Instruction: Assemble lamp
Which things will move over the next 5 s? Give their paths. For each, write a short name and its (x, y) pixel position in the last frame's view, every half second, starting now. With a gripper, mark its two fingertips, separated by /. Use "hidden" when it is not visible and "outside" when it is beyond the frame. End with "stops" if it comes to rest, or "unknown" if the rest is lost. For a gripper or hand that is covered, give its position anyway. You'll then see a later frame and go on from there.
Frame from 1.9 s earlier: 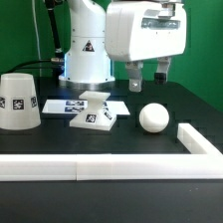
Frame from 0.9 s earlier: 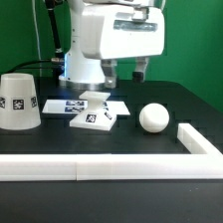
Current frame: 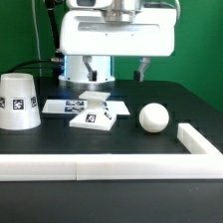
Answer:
white lamp base: (93, 113) (93, 113) (93, 113) (93, 113) (93, 113) (93, 113) (93, 113) (95, 115) (106, 125) (128, 134) (156, 140)
gripper: (96, 81)/(134, 80) (78, 80)/(113, 80) (80, 79)/(115, 81) (79, 86)/(112, 87) (78, 93)/(111, 94) (78, 99)/(110, 100) (82, 99)/(107, 100) (82, 100)/(107, 101) (91, 111)/(119, 110) (110, 120)/(140, 119) (144, 126)/(175, 124)

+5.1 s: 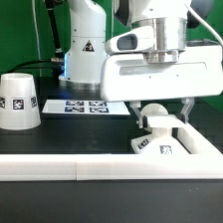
white lamp base: (162, 141) (171, 143) stops
gripper: (150, 127)/(182, 125) (158, 130)/(190, 127) (150, 123)/(192, 120) (137, 93)/(175, 90) (126, 91)/(161, 89) (126, 94)/(163, 93) (122, 97)/(158, 95) (133, 99)/(169, 98) (134, 99)/(170, 99) (136, 105)/(171, 106) (138, 113)/(172, 114)

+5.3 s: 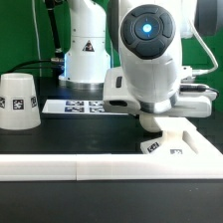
white lamp bulb: (154, 118) (152, 116) (151, 114) (148, 104) (145, 84) (147, 77) (151, 71) (155, 72) (164, 70) (171, 72) (176, 79)
gripper: (141, 117)/(175, 118) (140, 119)/(174, 120) (139, 119)/(167, 120) (133, 100)/(162, 99) (131, 89)/(162, 87) (130, 77)/(163, 74) (132, 75)/(166, 71) (137, 71)/(173, 68) (143, 69)/(179, 66) (152, 67)/(189, 64) (161, 74)/(197, 71)

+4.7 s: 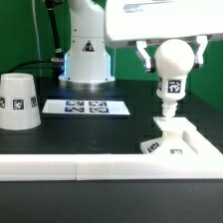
white lamp bulb: (173, 74) (178, 83) (176, 89) (177, 92) (176, 92) (174, 93) (171, 93) (170, 93) (170, 93) (172, 94) (172, 94)
gripper: (156, 70)/(192, 67) (161, 77)/(197, 74) (159, 86)/(194, 83) (161, 88)/(196, 85) (157, 88)/(199, 85) (154, 75)/(197, 73) (156, 67)/(199, 65) (142, 77)/(185, 73) (147, 83)/(190, 78) (152, 86)/(188, 82) (153, 86)/(189, 82)

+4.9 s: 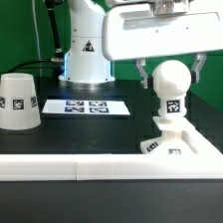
gripper: (152, 86)/(188, 82) (154, 84)/(192, 83) (157, 84)/(191, 84) (164, 83)/(191, 85) (170, 83)/(190, 85) (167, 84)/(198, 86) (158, 87)/(201, 84) (152, 88)/(198, 83) (152, 90)/(194, 83) (158, 90)/(192, 84) (161, 89)/(187, 84)

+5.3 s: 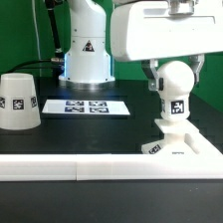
gripper: (160, 89)/(188, 84) (156, 87)/(193, 84) (156, 87)/(194, 86) (160, 87)/(192, 88) (164, 86)/(188, 89) (172, 86)/(188, 91) (165, 87)/(200, 90) (160, 90)/(204, 88) (159, 92)/(204, 86) (159, 93)/(198, 86) (165, 93)/(188, 86)

